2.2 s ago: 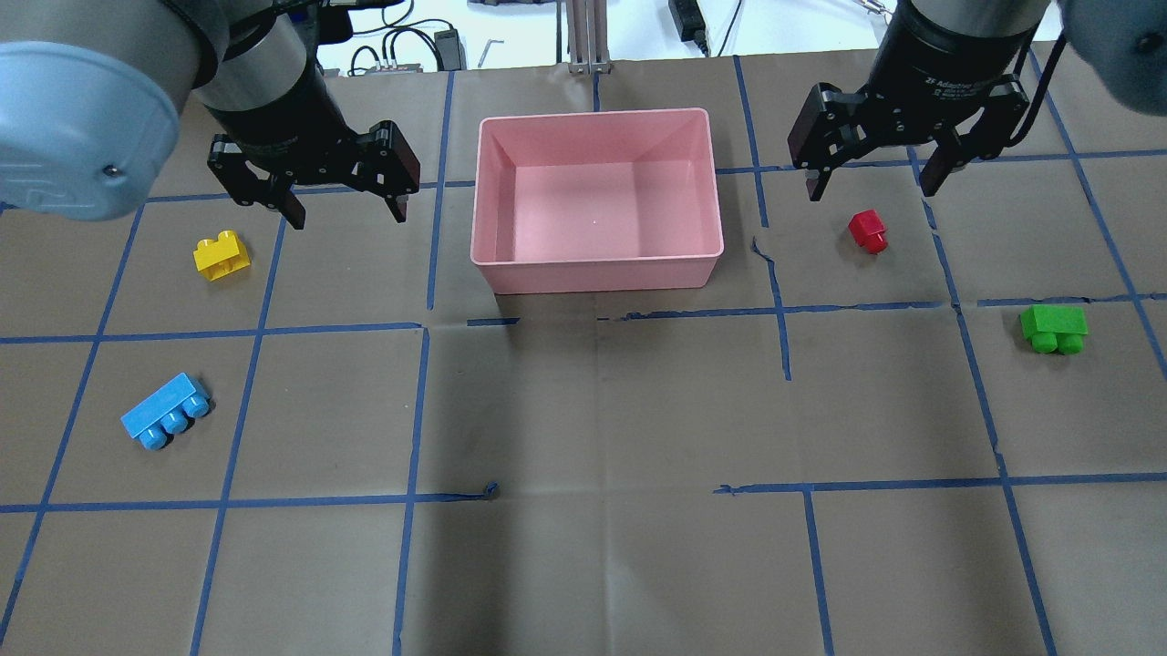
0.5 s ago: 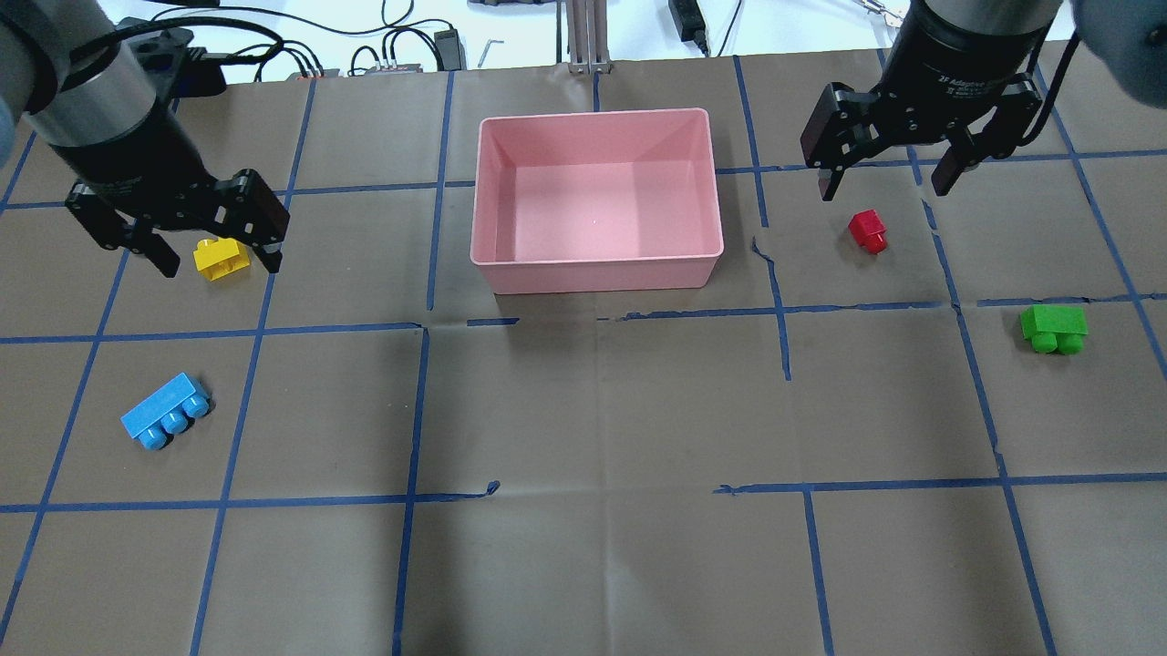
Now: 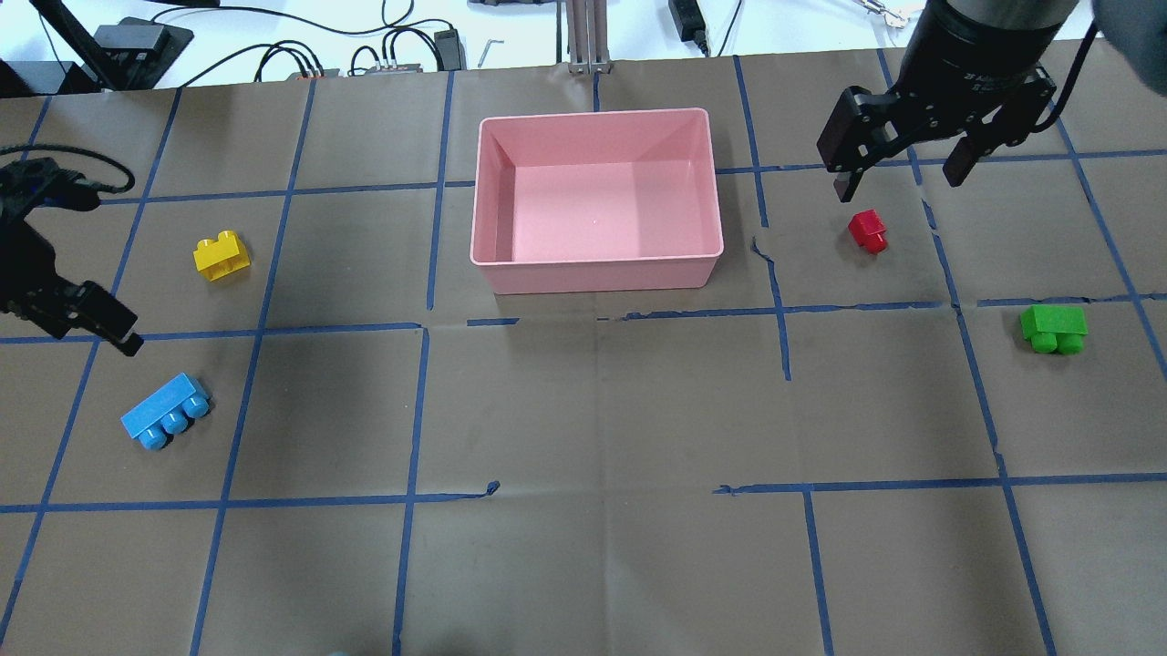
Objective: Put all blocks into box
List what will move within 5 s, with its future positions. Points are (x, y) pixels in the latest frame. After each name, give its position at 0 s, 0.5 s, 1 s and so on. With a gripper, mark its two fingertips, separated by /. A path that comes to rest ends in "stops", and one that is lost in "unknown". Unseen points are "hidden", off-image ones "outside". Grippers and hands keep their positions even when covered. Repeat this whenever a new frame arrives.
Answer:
blue block: (166, 412) (166, 412) (166, 412) (166, 412) (164, 410) (151, 392) (130, 364) (186, 246) (322, 179) (450, 178) (524, 205)
green block: (1054, 328) (1054, 328) (1054, 328) (1054, 328) (1054, 328) (1054, 328) (1054, 328) (1054, 328) (1054, 328) (1072, 304) (1111, 261)
robot's left gripper: (69, 337)/(135, 353) (90, 363)/(137, 396) (144, 389)/(178, 424) (158, 404)/(187, 436) (162, 407)/(184, 431) (154, 401)/(176, 425) (129, 364)/(153, 387) (176, 253)/(207, 271) (329, 176)/(361, 197) (467, 161)/(500, 181) (512, 196)/(546, 214)
robot's right gripper: (847, 194)/(947, 181) (983, 177)/(1087, 173) (1106, 193)/outside (1114, 219)/outside (1062, 273)/(1134, 268) (1034, 306)/(1100, 297) (1023, 322)/(1085, 309) (1019, 325)/(1081, 315) (1023, 324)/(1075, 318) (1035, 308)/(1084, 303) (1075, 255)/(1128, 249)

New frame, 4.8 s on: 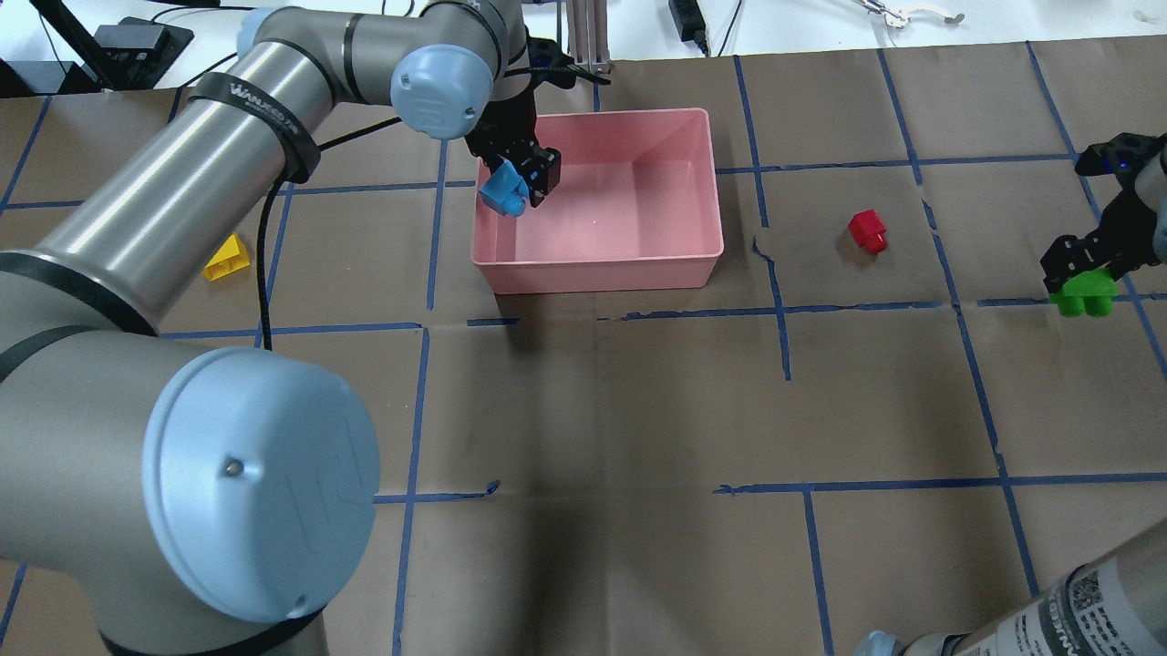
blue block: (516, 184) (532, 227) stops
green block: (1083, 290) (1140, 229) (1071, 180) (893, 164) (778, 169) (708, 186) (638, 204) stops
yellow block: (221, 255) (221, 255) (221, 255) (221, 255) (221, 255) (221, 255) (221, 255) (219, 247) (228, 252) (230, 232) (280, 186)
robot's left gripper: (504, 185)/(538, 204) (498, 188)/(536, 207) (346, 166)/(402, 184) (212, 206)/(248, 233) (196, 232)/(219, 270) (211, 245)/(231, 283) (214, 246)/(231, 281) (212, 242)/(229, 278) (217, 247)/(231, 277) (211, 238)/(224, 266) (259, 176)/(272, 206)
robot's right gripper: (1053, 283)/(1103, 278) (1099, 227)/(1155, 221) (1036, 178)/(1096, 168) (865, 155)/(925, 148) (684, 162)/(737, 160) (619, 183)/(670, 181) (613, 175)/(677, 173) (663, 145)/(735, 145) (773, 122)/(847, 119) (852, 152)/(922, 146) (855, 191)/(915, 173)

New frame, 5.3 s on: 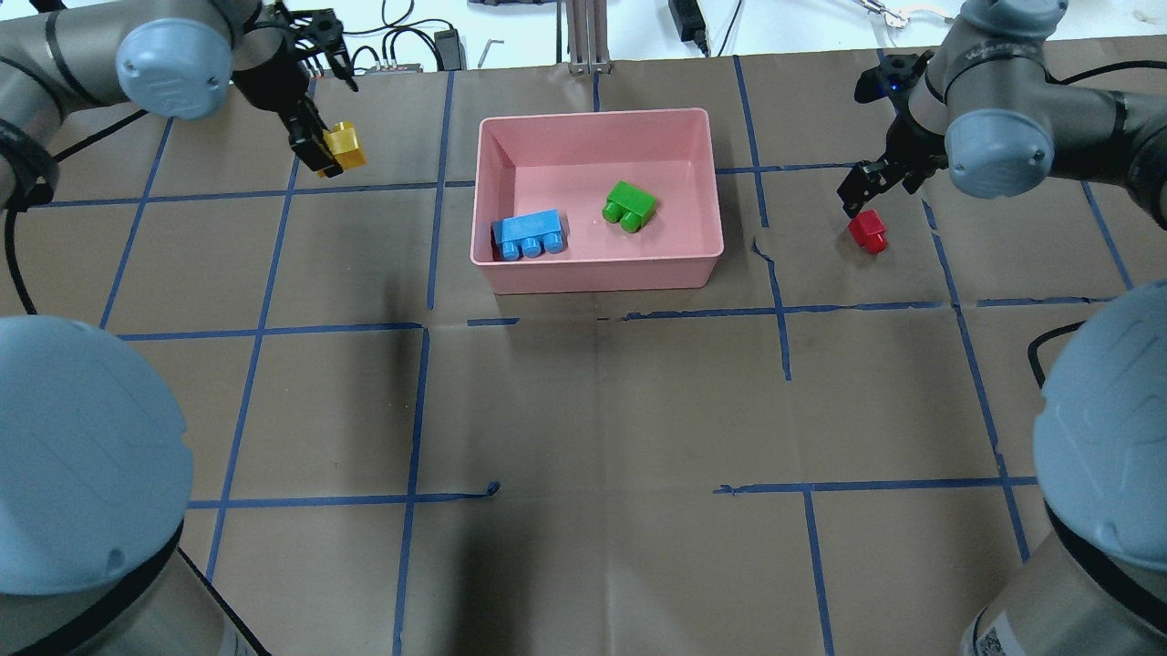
yellow block: (337, 149) (455, 148) (509, 174) (532, 181) stops
red block: (868, 230) (868, 230) (871, 232) (878, 223) (888, 206) (875, 172) (821, 141) (685, 165) (614, 205) (611, 241) (611, 241)
robot's left gripper: (327, 142)/(337, 174) (444, 141)/(455, 175) (505, 165)/(515, 199) (489, 141)/(506, 190) (376, 133)/(402, 184) (302, 162)/(362, 196) (262, 189)/(348, 195) (239, 180)/(334, 169) (234, 178)/(329, 165) stops
robot's right gripper: (850, 211)/(905, 190) (842, 233)/(893, 211) (843, 245)/(886, 228) (858, 243)/(880, 234) (866, 225)/(886, 217) (879, 178)/(902, 173) (794, 144)/(821, 144) (650, 180)/(676, 183) (594, 213)/(619, 216) (590, 184)/(651, 193) (693, 150)/(770, 155)

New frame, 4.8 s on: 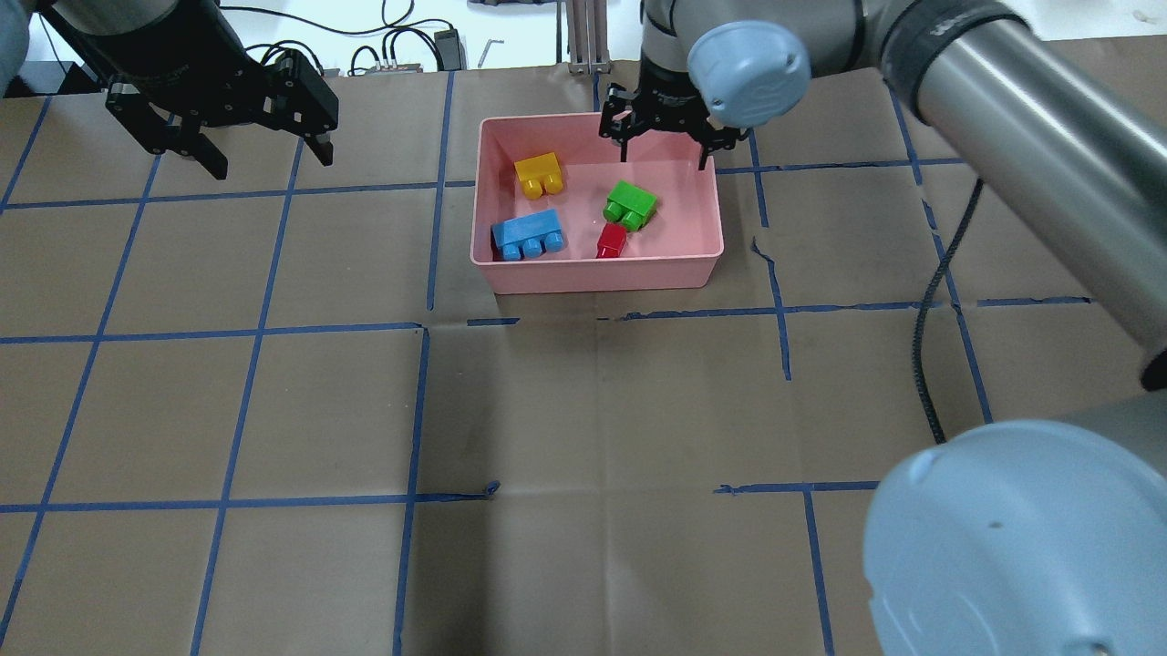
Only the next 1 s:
robot's right gripper: (628, 160)/(699, 168) (754, 163)/(836, 165) (807, 210)/(902, 208)

